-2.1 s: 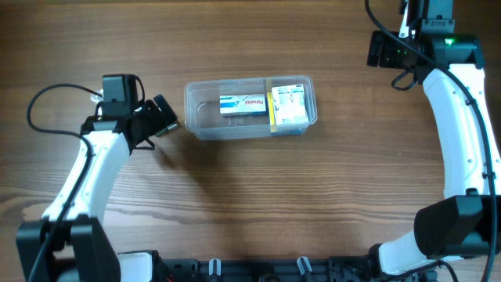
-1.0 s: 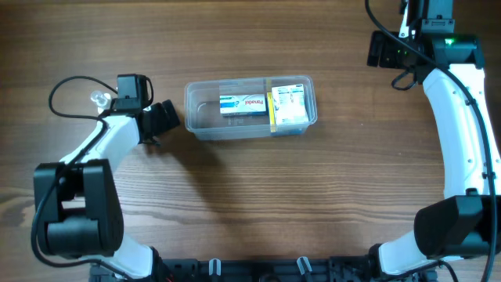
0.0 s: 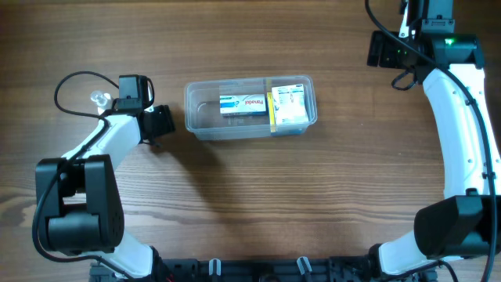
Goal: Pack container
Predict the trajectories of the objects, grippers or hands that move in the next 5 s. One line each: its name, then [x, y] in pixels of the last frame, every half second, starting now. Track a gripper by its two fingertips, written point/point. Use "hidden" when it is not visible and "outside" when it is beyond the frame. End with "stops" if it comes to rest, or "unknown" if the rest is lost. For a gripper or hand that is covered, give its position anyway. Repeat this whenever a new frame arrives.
small green ointment box: hidden hidden [149, 105] [171, 96] [214, 92] [241, 97] [246, 101] [251, 104] [255, 107] [255, 110] hidden
robot's left gripper: [147, 128]/[169, 122] [146, 129]/[168, 122] [140, 117]/[162, 110] [162, 107]/[185, 104] [206, 101]/[228, 100] [234, 109]/[255, 109] [232, 109]/[253, 108] [239, 112]/[259, 113] [240, 108]/[259, 116] [242, 103]/[256, 118] [241, 101]/[250, 120]

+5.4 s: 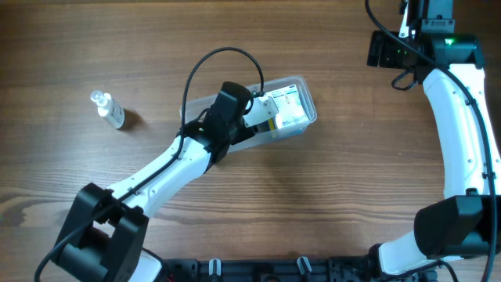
small green ointment box: hidden hidden [247, 115] [247, 122] [247, 128] [248, 134] [247, 136] [247, 136] [247, 136] [247, 134] [246, 127]
robot's left gripper: [242, 99]/[251, 118] [230, 88]/[243, 109] [233, 104]/[245, 124] [234, 115]/[245, 133] [236, 115]/[245, 136] [236, 110]/[248, 137] [238, 100]/[251, 127] [224, 90]/[254, 116] [196, 164]/[234, 172] [203, 165]/[240, 165] [197, 152]/[234, 152]

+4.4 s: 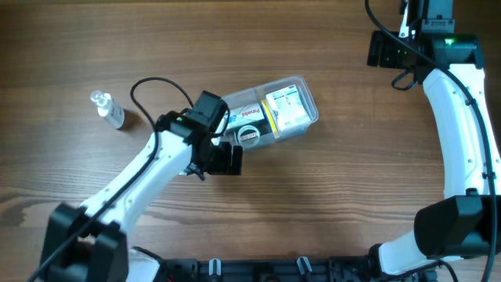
small green ointment box: [247, 136] [246, 127] stops
small white spray bottle: [109, 110] [109, 110] [109, 110] [109, 110] [109, 110] [109, 110] [109, 110] [115, 97] [169, 95] [218, 99] [208, 107]
clear plastic container: [252, 120] [250, 111] stops
robot's left gripper: [202, 169]/[239, 170] [199, 153]/[236, 153] [176, 117]/[218, 116] [89, 115]/[131, 95] [73, 107]/[108, 89] [89, 107]/[118, 95] [103, 103]/[111, 100] [106, 97]/[113, 94] [170, 72]/[178, 72] [212, 90]/[221, 92] [204, 97]/[213, 98]

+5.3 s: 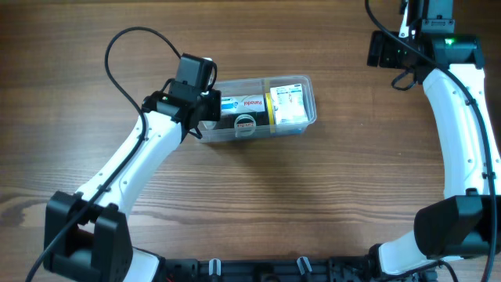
robot's left gripper: [202, 101]/[211, 102] [201, 103]/[210, 103] [195, 95]/[216, 95] [146, 116]/[193, 115] [112, 189]/[163, 189] [114, 179]/[165, 178] [109, 159]/[156, 151] [114, 141]/[157, 136] [118, 136]/[159, 134] [119, 142]/[159, 140] [130, 152]/[168, 148]

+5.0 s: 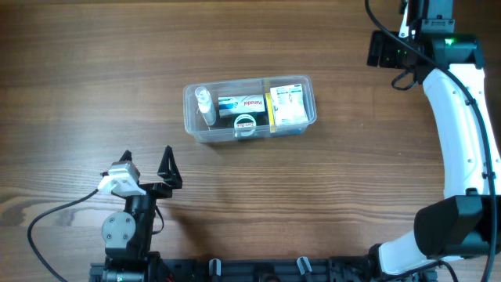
robot's right gripper: [377, 49]/[422, 53] [377, 49]/[422, 53] [377, 49]/[422, 53] [425, 35]/[487, 44] [473, 65]/outside [374, 119]/[431, 106] [354, 140]/[403, 128] [345, 147]/[388, 137] stops

